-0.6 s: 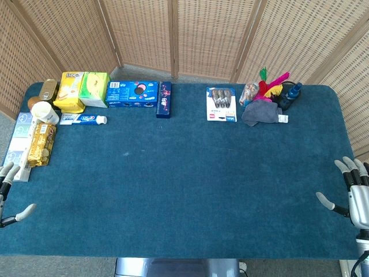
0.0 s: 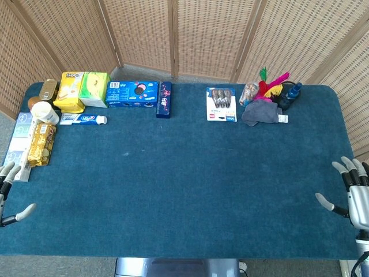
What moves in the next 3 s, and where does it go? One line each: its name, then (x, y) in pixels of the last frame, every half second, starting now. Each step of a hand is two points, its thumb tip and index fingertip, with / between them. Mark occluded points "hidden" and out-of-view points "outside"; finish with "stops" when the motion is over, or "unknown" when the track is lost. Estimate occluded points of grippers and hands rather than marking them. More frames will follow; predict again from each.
left robot hand: (35, 205)/(20, 167) (32, 192)/(16, 194) (58, 164)/(60, 165) (118, 156)/(120, 165) (149, 155)/(149, 165) (152, 154)/(153, 164) (150, 153)/(153, 164)
right robot hand: (317, 194)/(333, 163) (304, 187)/(323, 185) (272, 163)/(284, 164) (261, 148)/(268, 155) (262, 143)/(266, 152) (266, 141)/(267, 151) (269, 140)/(266, 149)

